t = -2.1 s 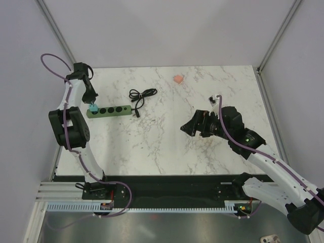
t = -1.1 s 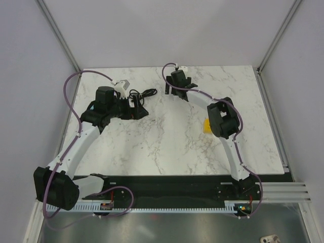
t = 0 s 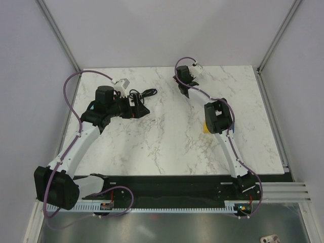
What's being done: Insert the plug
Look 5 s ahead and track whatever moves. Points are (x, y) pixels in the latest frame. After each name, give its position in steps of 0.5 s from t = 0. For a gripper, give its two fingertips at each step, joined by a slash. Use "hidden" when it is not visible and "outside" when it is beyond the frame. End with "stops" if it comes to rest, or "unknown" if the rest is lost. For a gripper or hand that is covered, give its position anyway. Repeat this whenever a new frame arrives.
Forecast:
pink cube plug: (178, 79) (173, 92) (166, 117) (167, 145) (167, 146) (168, 146) (161, 136) (154, 122) (149, 112) (147, 109) (146, 110)
robot's left gripper: (136, 111)/(149, 111) (133, 109)/(147, 110) (132, 110)/(146, 110) (128, 119)/(142, 117) (127, 122)/(141, 120) (121, 121)/(133, 116) (121, 120)/(132, 116) (130, 119)/(140, 119) (141, 116)/(151, 118) (144, 113)/(152, 114) (146, 116)/(149, 117)
robot's right gripper: (179, 75)/(184, 80) (175, 83)/(179, 86) (165, 116)/(171, 117) (166, 141)/(174, 141) (165, 139)/(174, 133) (164, 151)/(169, 141) (164, 148)/(168, 142) (153, 113)/(158, 116) (147, 108)/(150, 113) (144, 107)/(146, 112) (144, 109)/(146, 115)

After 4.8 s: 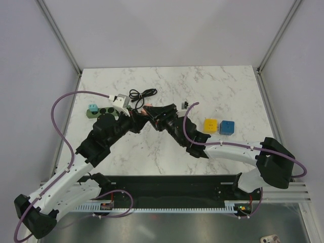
pink cube plug: (146, 109) (146, 111) (150, 109) (145, 115) (149, 119) (137, 104) (122, 97) (118, 97) (120, 100) (119, 104) (118, 103)
robot's left gripper: (147, 115)/(148, 115) (142, 114)/(150, 116) (146, 109)/(152, 112) (144, 115)/(150, 116) (147, 120)/(151, 121) (135, 109)/(140, 107) (122, 97)/(124, 92) (117, 100)/(117, 95) (121, 103)/(120, 99) (119, 105)/(118, 101) (118, 105)/(118, 101)
robot's right gripper: (144, 108)/(146, 113) (144, 110)/(145, 116) (147, 107)/(147, 113) (144, 109)/(142, 119) (165, 117)/(170, 121) (183, 119)/(195, 121) (185, 121)/(198, 123) (183, 121)/(197, 122) (183, 121)/(198, 122) stops

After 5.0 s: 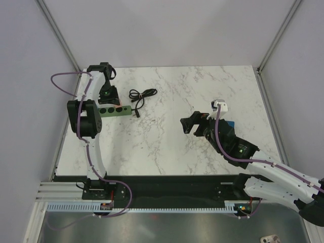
robot's right gripper: (182, 119)/(198, 119) (183, 118)/(199, 118) (182, 118)/(198, 118) (182, 117)/(198, 117) (182, 116)/(198, 116) (183, 115)/(199, 115) (186, 115)/(202, 114) (187, 115)/(203, 115) (188, 115)/(204, 115) stops

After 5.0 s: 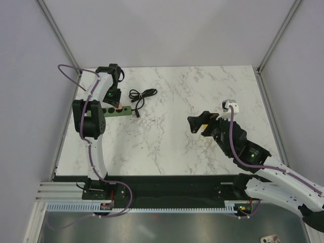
robot's left gripper: (118, 109)/(119, 105) (120, 110)/(121, 106) (121, 112)/(122, 108) (121, 111)/(121, 107) (121, 111)/(121, 107) (121, 111)/(121, 107) (121, 109)/(121, 105) (123, 109)/(126, 99) (116, 99)/(116, 99) (116, 110)/(116, 110) (115, 102)/(115, 102)
robot's right gripper: (189, 117)/(205, 117) (190, 116)/(206, 117) (198, 115)/(214, 115) (203, 114)/(219, 115) (204, 113)/(220, 115) (209, 112)/(225, 114) (213, 112)/(228, 114) (212, 113)/(228, 114) (209, 112)/(226, 114) (210, 112)/(227, 114) (207, 113)/(223, 115)

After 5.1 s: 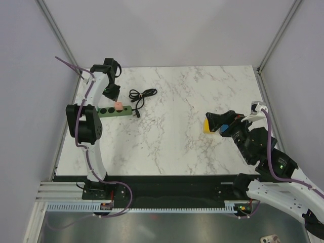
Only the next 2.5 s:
robot's left gripper: (116, 101)/(116, 101) (117, 100)/(117, 100) (152, 100)/(154, 100) (148, 113)/(161, 118) (146, 114)/(159, 121) (137, 111)/(151, 119)
robot's right gripper: (207, 113)/(223, 115) (206, 113)/(223, 115) (206, 119)/(224, 122) (206, 123)/(223, 126) (207, 119)/(224, 122) (213, 117)/(230, 120)

